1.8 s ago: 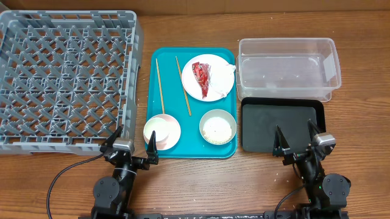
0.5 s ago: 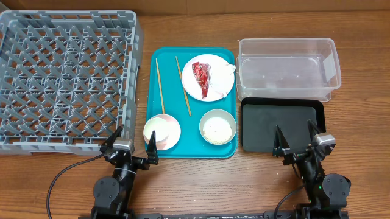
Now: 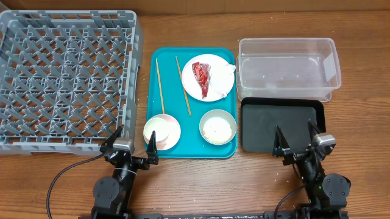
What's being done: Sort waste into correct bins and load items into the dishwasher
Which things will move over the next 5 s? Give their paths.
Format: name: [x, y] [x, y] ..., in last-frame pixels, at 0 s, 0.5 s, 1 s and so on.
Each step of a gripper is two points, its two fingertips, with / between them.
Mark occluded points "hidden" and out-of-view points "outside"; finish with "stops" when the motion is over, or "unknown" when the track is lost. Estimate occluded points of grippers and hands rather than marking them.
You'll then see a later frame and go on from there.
robot's left gripper: [121, 127]/[153, 131] [121, 127]/[153, 131] [121, 127]/[153, 131] [121, 127]/[153, 131] [121, 127]/[153, 131] [120, 128]/[152, 131] [124, 122]/[151, 125] [107, 113]/[142, 118] [113, 101]/[150, 102] [78, 120]/[110, 101] [61, 128]/[93, 104]
robot's right gripper: [278, 126]/[308, 121] [278, 126]/[308, 121] [277, 126]/[308, 121] [277, 126]/[308, 121] [277, 126]/[308, 121] [277, 126]/[308, 121] [267, 132]/[295, 121] [268, 135]/[295, 120] [261, 91]/[282, 93] [195, 123]/[219, 121] [166, 135]/[184, 128]

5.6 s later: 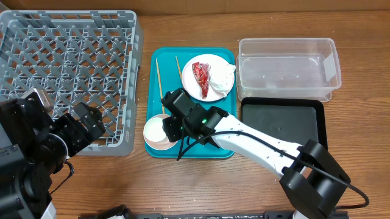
white cup: [156, 130] [172, 109] [189, 89] [196, 97] [196, 104] [187, 100] [172, 94] [93, 123] [87, 132] stops
robot's left gripper: [66, 136]/[98, 112] [66, 136]/[99, 113] [117, 103]/[138, 96] [164, 92]/[166, 93] [189, 101]/[187, 105] [193, 105]/[191, 108] [160, 99]/[166, 97] [79, 136]/[98, 121] [79, 141]/[94, 126] [77, 131]/[102, 108] [122, 111]/[156, 107]
robot's right gripper: [165, 129]/[174, 126] [171, 131]/[171, 131] [202, 88]/[202, 88] [208, 90]/[209, 90] [205, 96]/[205, 96] [203, 96]/[204, 95] [225, 89]/[230, 84] [242, 108]/[260, 113] [244, 106]/[264, 112] [244, 107]/[264, 113] [221, 125]/[238, 125]

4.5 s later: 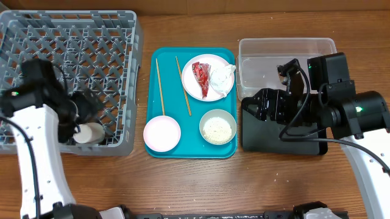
grey bowl: [218, 127] [218, 127] [218, 127] [218, 127] [219, 125] [226, 118] [274, 112] [271, 110] [271, 109] [270, 117] [248, 133]
white rice: [217, 130] [217, 130] [217, 130] [217, 130] [220, 129] [230, 123] [291, 125] [286, 128] [283, 129] stops
robot's left gripper: [77, 131]/[102, 108] [122, 111]/[156, 107] [113, 117]/[149, 114] stops
robot's right gripper: [244, 107]/[264, 113] [221, 125]/[238, 125] [205, 120]/[219, 120] [198, 130]/[209, 129] [204, 130]/[205, 130] [216, 107]/[216, 107] [273, 100]/[273, 100] [272, 104]/[272, 104] [273, 103]/[273, 103] [270, 109]/[270, 109] [233, 136]/[233, 136]

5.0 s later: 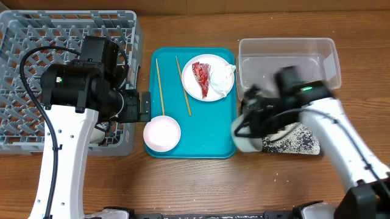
grey bowl: [248, 133] hidden [210, 130] stops
crumpled white napkin: [222, 80] [222, 80] [222, 80] [222, 80] [223, 80] [223, 80] [262, 68] hidden [268, 74] stops
red wrapper: [202, 78] [202, 78] [202, 78] [202, 78] [202, 78] [202, 78] [202, 78] [202, 78] [202, 78] [228, 77] [254, 75]
robot's right gripper: [233, 136]/[233, 136] [203, 134]/[205, 133] [200, 100]/[219, 97] [207, 75]/[221, 75] [215, 82]/[223, 81] [218, 75]/[218, 75] [255, 58]/[263, 59] [215, 74]/[231, 73] [208, 89]/[214, 88] [224, 67]/[224, 67] [273, 71]/[276, 72]

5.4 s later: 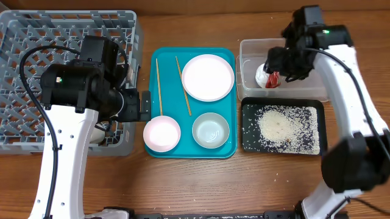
red wrapper: [275, 74] [281, 72] stops
robot's left gripper: [112, 115]/[148, 112] [112, 115]/[148, 112] [112, 115]/[148, 112] [112, 115]/[148, 112] [112, 115]/[148, 112] [112, 115]/[148, 112] [112, 115]/[148, 112] [112, 115]/[148, 112] [157, 77]/[189, 77] [177, 92]/[197, 90] [185, 111]/[195, 109]
robot's right gripper: [265, 67]/[283, 72] [278, 86]/[303, 90] [274, 94]/[306, 97] [291, 75]/[332, 66] [273, 120]/[307, 109] [269, 131]/[301, 119] [266, 131]/[298, 120] stops

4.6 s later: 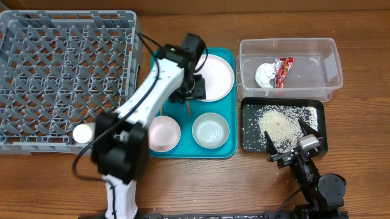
white cup: [89, 133] [89, 133] [89, 133] hidden hidden hidden [87, 134] [96, 131] stops
wooden chopstick: [183, 86] [182, 85] [180, 85] hidden hidden hidden hidden [123, 71] hidden hidden hidden
robot's left gripper: [180, 99]/[199, 96] [184, 112]/[195, 110] [178, 109]/[178, 109] [157, 94]/[157, 94] [128, 94]/[128, 94] [122, 104]/[122, 104] [121, 107]/[121, 107] [105, 89]/[137, 86] [147, 79]/[160, 78] [155, 95]/[166, 94] [159, 101]/[163, 101]

